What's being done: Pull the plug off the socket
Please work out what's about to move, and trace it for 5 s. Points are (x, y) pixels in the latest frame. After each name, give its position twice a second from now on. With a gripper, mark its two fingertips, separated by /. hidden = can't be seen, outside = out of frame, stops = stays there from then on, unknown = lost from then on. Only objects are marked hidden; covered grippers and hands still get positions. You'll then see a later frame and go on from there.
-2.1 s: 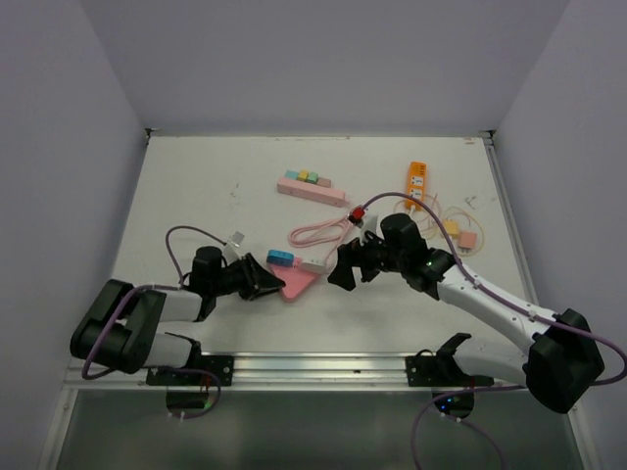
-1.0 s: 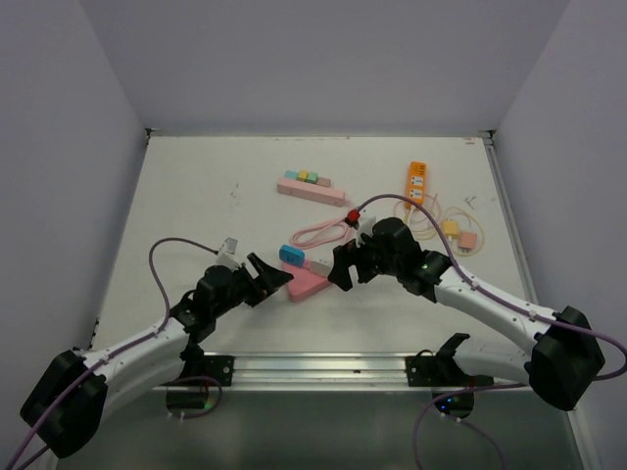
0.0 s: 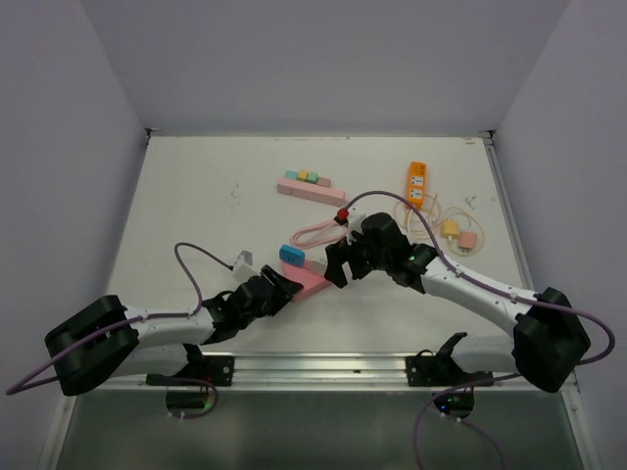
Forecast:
pink triangular socket: (305, 280) (306, 278) (309, 277) (315, 276) stops
blue square plug: (292, 256) (295, 253) (301, 251) (310, 248) stops
white square plug: (321, 266) (322, 263) (322, 261) hidden hidden (360, 238) (420, 231) (443, 240) (439, 247) hidden (438, 248)
robot's left gripper: (292, 294)/(301, 284) (293, 290)/(301, 283) (291, 286)/(299, 280) (294, 281)/(304, 275) (294, 279)/(304, 274) (290, 284)/(300, 279) (290, 282)/(299, 279) stops
robot's right gripper: (326, 275)/(347, 260) (317, 273)/(328, 262) (319, 268)/(323, 265) (328, 268)/(333, 265) (335, 262)/(339, 260) (349, 234)/(355, 233) (434, 214)/(439, 217) (442, 227)/(446, 230) (438, 224)/(458, 243) (402, 206)/(428, 216) (315, 249)/(339, 240)

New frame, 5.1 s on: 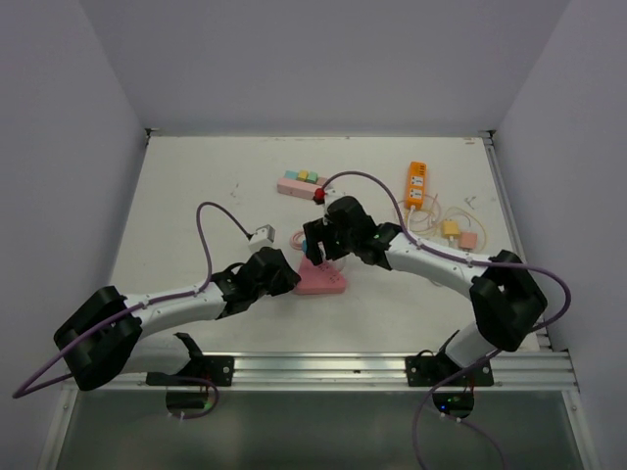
pink triangular socket: (318, 278) (321, 278) (325, 277) (328, 275) (323, 277) (324, 278) (328, 279) (336, 281) stops
blue square plug: (312, 251) (315, 249) (319, 246) (321, 245) (315, 246) (316, 248) (321, 249) (325, 249) (322, 235) (399, 232) (434, 241)
robot's left gripper: (295, 279)/(298, 278) (296, 278)/(299, 277) (302, 278)/(305, 277) (305, 277)/(308, 276) (299, 280)/(305, 279) (299, 280)/(307, 278) (306, 279)/(313, 276) (314, 279)/(320, 277) (315, 277)/(320, 274) (297, 286)/(299, 286) (288, 289)/(298, 285)
robot's right gripper: (308, 254)/(331, 244) (313, 256)/(317, 254) (319, 256)/(322, 253) (320, 253)/(324, 251) (314, 256)/(318, 254) (313, 259)/(316, 256) (320, 260)/(323, 257) (328, 260)/(331, 258) (315, 241)/(319, 238) (409, 218)/(413, 220) (431, 242)/(438, 249)

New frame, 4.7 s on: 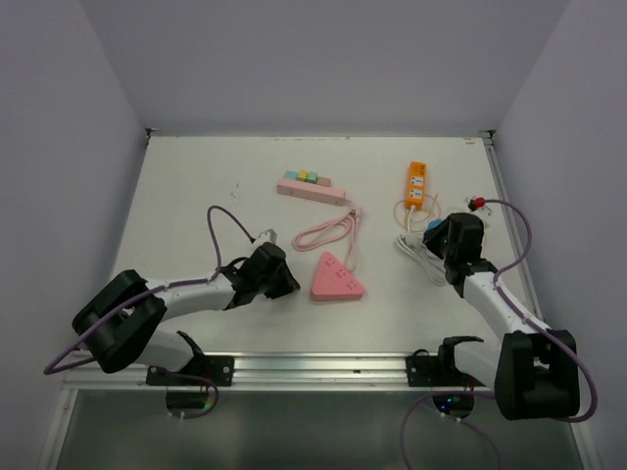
pink triangular socket: (335, 280) (335, 280) (335, 280) (334, 280) (328, 280) (317, 277) (305, 272) (277, 260) (246, 242) stops
blue square plug: (435, 230) (434, 246) hidden hidden (436, 244) stops
coiled pink cord: (330, 234) (330, 234) (330, 234) (330, 234) (330, 234) (330, 234) (330, 234) (327, 233) (326, 233) (327, 236) (333, 249)
robot's left gripper: (294, 287)/(298, 286) (282, 287)/(302, 280) (255, 260)/(286, 253) (203, 217)/(241, 213) (188, 228)/(226, 225) (189, 229)/(227, 227) (188, 229)/(227, 227) (183, 229)/(221, 224) (174, 229)/(213, 221) stops
robot's right gripper: (427, 233)/(431, 236) (430, 237)/(447, 256) (414, 224)/(436, 239) (350, 277)/(373, 274) (332, 303)/(353, 291) (312, 302)/(331, 290) (310, 295)/(330, 286) (278, 279)/(292, 273) (248, 243)/(267, 234) (297, 218)/(316, 212) (317, 243)/(325, 240)

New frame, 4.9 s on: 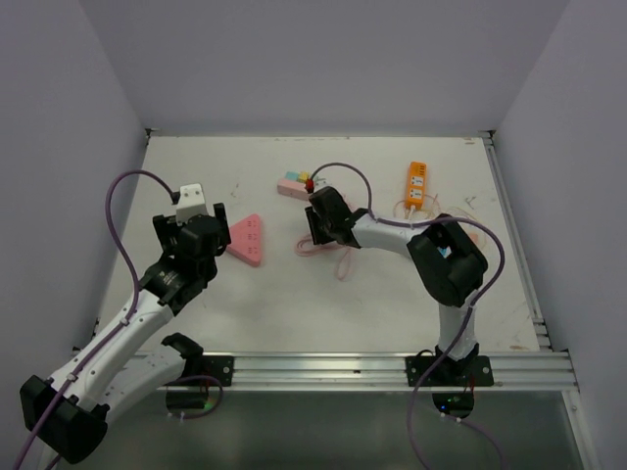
long pink power strip: (312, 193) (314, 208) (316, 212) (315, 216) (313, 227) (307, 247) (310, 254) (310, 254) (310, 255) (311, 257) (300, 263)
coiled pink cord: (330, 246) (354, 273) (356, 275) (350, 283) (336, 302) (312, 324) (307, 329) (307, 329) (304, 329) (284, 330) (257, 332)
small teal plug: (292, 176) (301, 187) (299, 192) (301, 195) (306, 202) (302, 220) (305, 226) (305, 226) hidden (325, 229) (317, 241)
small yellow plug: (304, 177) (312, 190) (311, 194) (311, 198) (313, 208) (310, 227) (313, 233) (313, 233) hidden hidden (316, 251)
small green plug: (313, 179) (320, 195) (319, 198) (320, 202) (320, 214) (317, 236) (319, 242) (319, 242) hidden hidden (315, 262)
small brownish-pink plug: hidden (331, 202) hidden (331, 204) hidden hidden (327, 254) (327, 254) hidden hidden (316, 277)
robot's left gripper: (174, 229)/(213, 221) (176, 229)/(214, 222) (177, 230)/(215, 222) (178, 230)/(217, 223) (180, 229)/(218, 223) (187, 233)/(225, 228) (235, 256)/(269, 248) (284, 264)/(316, 255) (301, 270)/(331, 265) (311, 273)/(320, 271) (295, 285)/(304, 285)
robot's right gripper: (314, 237)/(322, 234) (328, 283)/(336, 280) (329, 233)/(348, 226) (326, 220)/(345, 211) (327, 251)/(336, 246) (319, 282)/(331, 276) (324, 275)/(346, 267) (357, 268)/(390, 266) (358, 267)/(391, 267) (352, 269)/(384, 267) (329, 278)/(357, 274)

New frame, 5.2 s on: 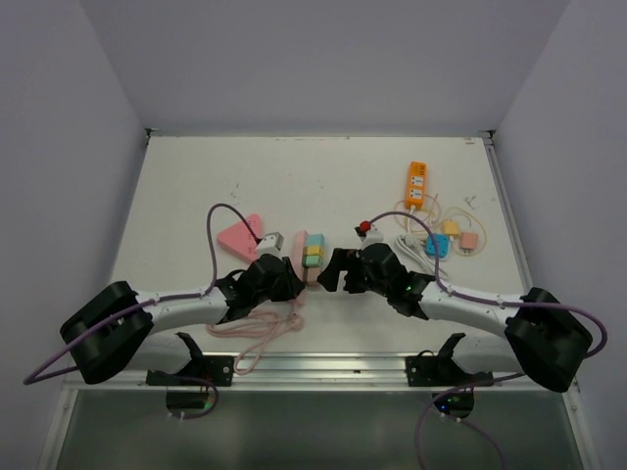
small brownish-pink plug: (313, 276) (313, 277) (313, 276) (312, 274) (315, 274) (321, 273) (327, 273) (353, 259) (375, 250) (385, 251) (387, 252)
robot's right gripper: (318, 278)/(344, 277) (307, 276)/(324, 278) (308, 274)/(315, 275) (306, 273)/(314, 273) (309, 272)/(317, 272) (319, 271)/(326, 272) (322, 270)/(328, 272) (344, 257)/(350, 259) (377, 248)/(384, 251) (379, 235)/(402, 246) (358, 233)/(382, 240)

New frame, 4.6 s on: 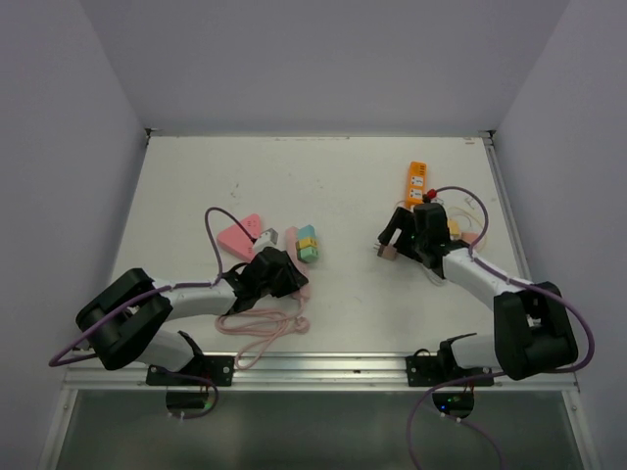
long pink power strip: (298, 262) (298, 262) (298, 262) (297, 262) (295, 268) (294, 271) (298, 273) (301, 275) (297, 272) stops
small green plug: (309, 254) (309, 254) (308, 254) (307, 254) hidden hidden (309, 265) (313, 264) (343, 259) (374, 254) (387, 260)
robot's right gripper: (381, 236)/(405, 248) (343, 237)/(366, 242) (305, 249)/(326, 252) (301, 255)/(311, 257) (300, 259)/(310, 260) (298, 264)/(308, 265) (302, 266)/(313, 267) (310, 265)/(320, 267) (330, 246)/(340, 248) (373, 249)/(384, 255) (383, 248)/(407, 261)

